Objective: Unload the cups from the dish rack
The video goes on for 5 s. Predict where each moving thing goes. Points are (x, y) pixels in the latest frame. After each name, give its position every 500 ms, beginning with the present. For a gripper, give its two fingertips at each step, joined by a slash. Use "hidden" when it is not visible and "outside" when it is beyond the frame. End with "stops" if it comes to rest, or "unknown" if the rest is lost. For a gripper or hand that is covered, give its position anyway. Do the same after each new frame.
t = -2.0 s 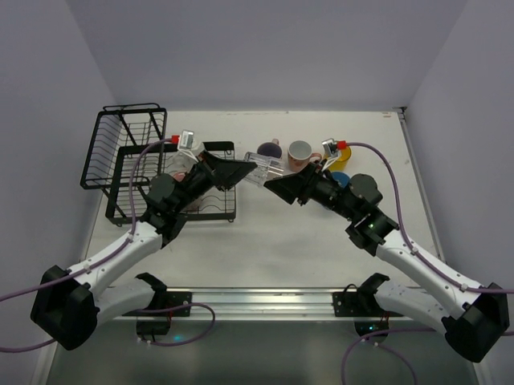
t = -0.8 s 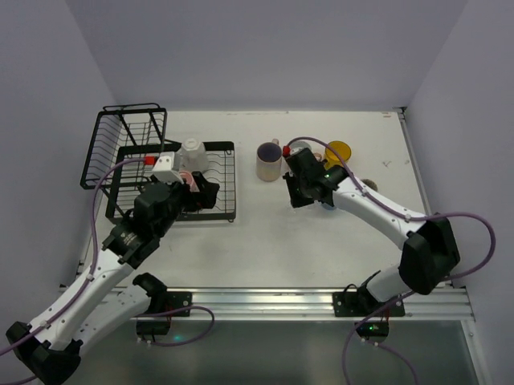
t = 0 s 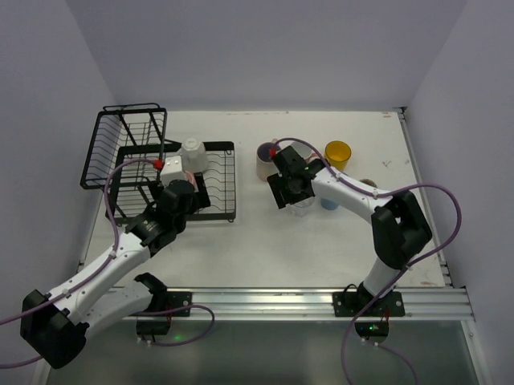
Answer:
pink patterned mug: (186, 188) (186, 188) (185, 185) (185, 183) (191, 184) (202, 183) (205, 180) (226, 184) (236, 184) (244, 184) (266, 196)
robot's left gripper: (174, 195)/(203, 189) (171, 202)/(197, 191) (169, 193)/(194, 181) (170, 186)/(192, 176) (181, 189)/(204, 182) (193, 186)/(215, 182) (194, 181)/(215, 178) (217, 186)/(231, 185) (229, 183)/(235, 184) (231, 186)/(235, 187) (195, 163)/(219, 163)
robot's right gripper: (282, 204)/(299, 198) (273, 194)/(298, 184) (269, 199)/(293, 188) (267, 203)/(290, 191) (267, 200)/(290, 189) (259, 197)/(281, 187) (246, 193)/(265, 189) (247, 191)/(258, 194) (247, 189)/(250, 191) (248, 186)/(247, 186) (265, 193)/(267, 193)

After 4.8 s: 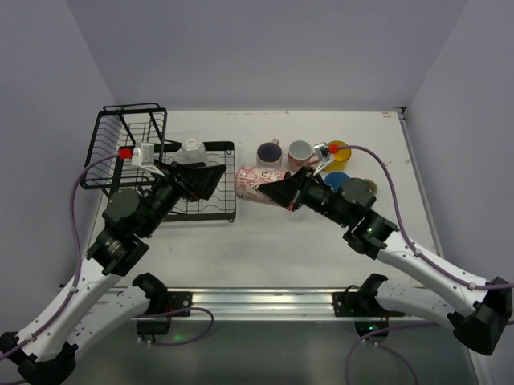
pink patterned mug: (261, 186) (275, 217) (269, 225) (267, 229) stops
white faceted mug: (193, 156) (193, 156) hidden hidden hidden hidden hidden (214, 153) (232, 166) (248, 177) (269, 186)
robot's left gripper: (205, 164)/(225, 165) (198, 173)/(227, 172) (196, 168)/(225, 164) (191, 160)/(219, 153) (186, 158)/(212, 149) (184, 159)/(208, 150) (183, 161)/(203, 155) (204, 160)/(227, 155) (227, 165)/(239, 163) (246, 178)/(249, 177) (258, 187)/(258, 186)
robot's right gripper: (260, 186)/(261, 186) (269, 219)/(270, 218) (260, 235)/(262, 234) (247, 236)/(268, 220) (252, 236)/(270, 215) (253, 239)/(271, 217) (254, 240)/(271, 219) (253, 214)/(273, 202) (263, 190)/(276, 187) (260, 184)/(267, 182) (267, 188)/(267, 188)

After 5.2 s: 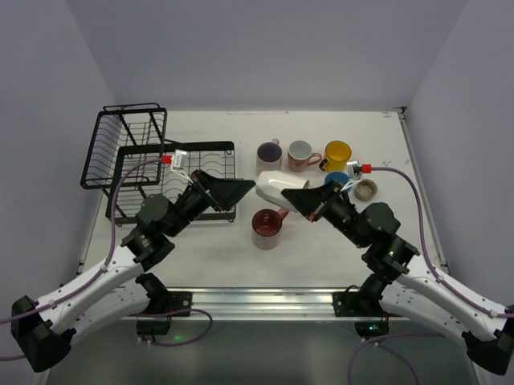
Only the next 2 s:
white faceted mug: (281, 189) (309, 211) (316, 227) (308, 232) (307, 233)
robot's left gripper: (245, 180)/(253, 181) (218, 192)/(238, 203) (196, 206)/(219, 220) (195, 211)/(218, 224) (191, 206)/(215, 218)
robot's right gripper: (283, 190)/(283, 190) (312, 222)/(313, 222) (305, 233)/(307, 233) (297, 235)/(298, 235) (282, 228)/(309, 220)

